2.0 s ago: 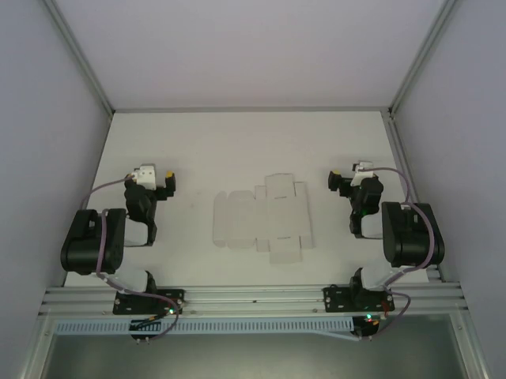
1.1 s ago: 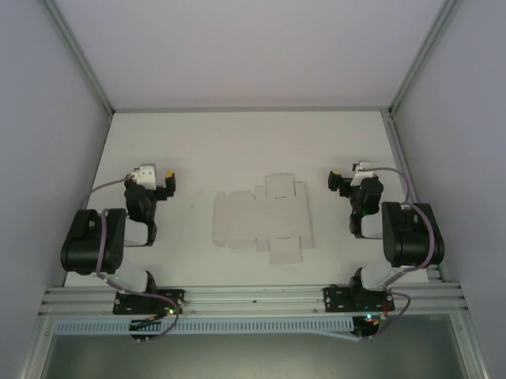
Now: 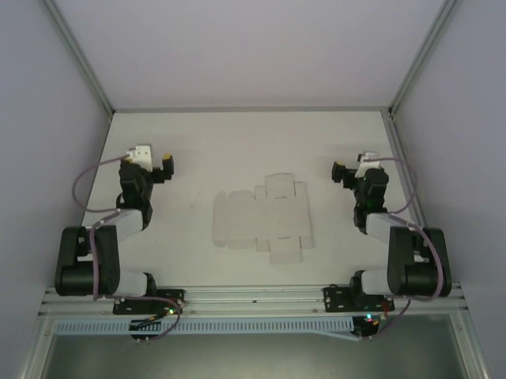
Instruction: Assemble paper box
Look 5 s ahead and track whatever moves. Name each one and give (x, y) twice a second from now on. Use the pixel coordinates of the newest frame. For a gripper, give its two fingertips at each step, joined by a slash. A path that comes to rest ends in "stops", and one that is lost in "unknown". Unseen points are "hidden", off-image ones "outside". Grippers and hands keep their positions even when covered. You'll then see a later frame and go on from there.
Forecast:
white paper box: (266, 218) (266, 218) (264, 217) (263, 215) (263, 213) (264, 210) (268, 206) (272, 181) (274, 166) (274, 158) (269, 171)
robot's left gripper: (137, 154)/(166, 153) (205, 151)/(232, 153) (207, 181)/(232, 179) (207, 197)/(231, 194) (214, 204)/(233, 198) (221, 203)/(234, 199) (237, 191)/(237, 191) (237, 169)/(237, 169) (231, 163)/(231, 163) (225, 157)/(225, 158) (193, 170)/(218, 166)
robot's right gripper: (340, 161)/(368, 163) (292, 157)/(315, 158) (281, 206)/(301, 209) (282, 202)/(301, 206) (282, 201)/(301, 205) (282, 201)/(301, 205) (283, 202)/(302, 205) (307, 177)/(327, 181) (306, 178)/(313, 179) (307, 182)/(309, 182) (301, 192)/(301, 192)

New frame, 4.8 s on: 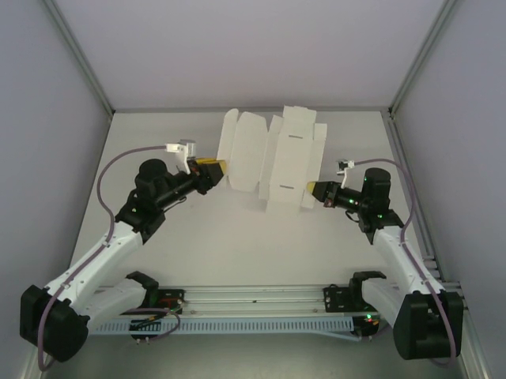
white paper box: (274, 156) (263, 192) (264, 199) (264, 203) (264, 204) (264, 205) (265, 206) (266, 207) (263, 203) stops
robot's left gripper: (217, 159)/(224, 160) (183, 181)/(211, 176) (192, 169)/(218, 167) (192, 168)/(219, 167) (204, 154)/(229, 156) (235, 154)/(247, 155) (248, 172)/(259, 172) (255, 173)/(263, 172) (262, 161)/(263, 160) (254, 169)/(260, 166) (198, 178)/(222, 170)
robot's right gripper: (309, 184)/(309, 184) (296, 199)/(297, 199) (299, 187)/(299, 187) (292, 176)/(293, 176) (289, 173)/(289, 173) (288, 174)/(288, 173) (288, 175)/(288, 174) stops

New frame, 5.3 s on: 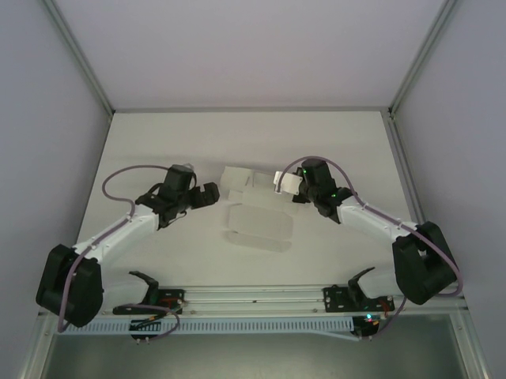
white paper box: (263, 206) (261, 206) (260, 205) (260, 205) (260, 206) (260, 206) (260, 205) (262, 204) (266, 204) (266, 204) (273, 209)
robot's left gripper: (188, 195)/(214, 188) (201, 196)/(227, 194) (215, 195)/(235, 195) (234, 194)/(240, 194) (255, 186)/(255, 186) (217, 186)/(228, 185) (232, 190)/(234, 190) (251, 188)/(251, 188) (254, 189)/(256, 190) (216, 178)/(242, 179) (171, 180)/(195, 169)

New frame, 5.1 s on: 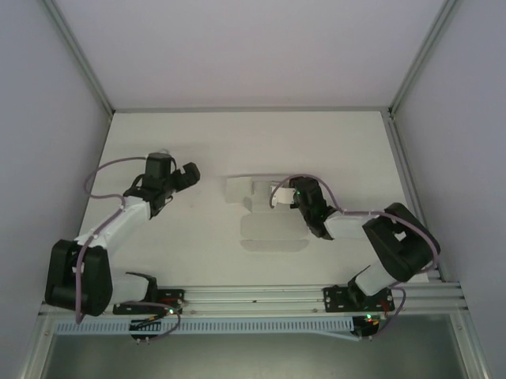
robot's left gripper: (169, 179)/(193, 168) (189, 176)/(212, 170) (222, 175)/(238, 176) (236, 179)/(249, 184) (243, 182)/(256, 189) (243, 195)/(256, 203) (243, 194)/(256, 202) (250, 188)/(259, 194) (249, 189)/(256, 192) (250, 186)/(251, 186) (245, 185)/(249, 185)
robot's right gripper: (291, 177)/(291, 177) (292, 173)/(292, 172) (292, 174)/(292, 174) (292, 175)/(292, 175) (292, 176)/(292, 176) (292, 184)/(292, 184) (292, 187)/(292, 187) (292, 188)/(292, 188) (292, 188)/(292, 188) (290, 188)/(290, 187) (286, 187)/(286, 187)

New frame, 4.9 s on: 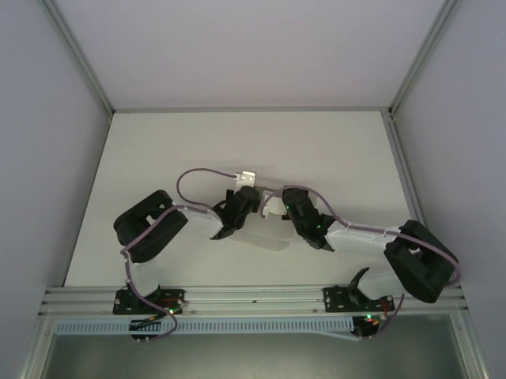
white paper box: (267, 212) (265, 214) (265, 213) (262, 213) (261, 212) (261, 210) (261, 209) (261, 209) (259, 203) stops
robot's left gripper: (247, 184)/(248, 184) (237, 189)/(246, 191) (247, 186)/(247, 186) (244, 187)/(244, 187) (231, 184)/(247, 187) (229, 180)/(246, 182) (237, 181)/(252, 185) (250, 181)/(250, 181) (241, 176)/(241, 176) stops
robot's right gripper: (286, 187)/(286, 187) (285, 189)/(285, 189) (286, 188)/(286, 188) (282, 188)/(283, 188) (285, 190)/(285, 190) (287, 189)/(287, 189) (287, 188)/(287, 188) (287, 187)/(287, 187) (285, 183)/(304, 159) (298, 173)/(322, 155) (285, 171)/(311, 156)

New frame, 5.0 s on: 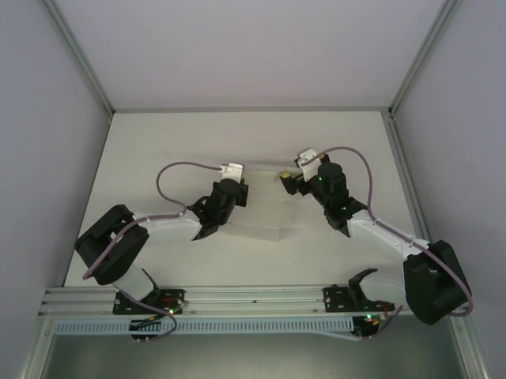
white paper box: (260, 201) (265, 192) (262, 185) (261, 187) (263, 188) (257, 187) (251, 189) (252, 191) (256, 189) (261, 188) (273, 182)
robot's left gripper: (241, 176)/(241, 176) (240, 169)/(240, 169) (233, 162)/(233, 162) (233, 166)/(233, 166) (236, 167)/(236, 167) (226, 165)/(226, 165) (224, 170)/(224, 170) (227, 169)/(227, 169) (231, 170)/(231, 170) (235, 168)/(235, 168) (243, 163)/(243, 163)
robot's right gripper: (285, 170)/(311, 156) (307, 172)/(337, 166) (308, 191)/(336, 188) (295, 173)/(322, 167) (282, 172)/(307, 165) (307, 171)/(336, 165) (309, 166)/(332, 163) (287, 179)/(297, 171) (270, 182)/(279, 173) (275, 170)/(282, 165) (291, 160)/(292, 160)

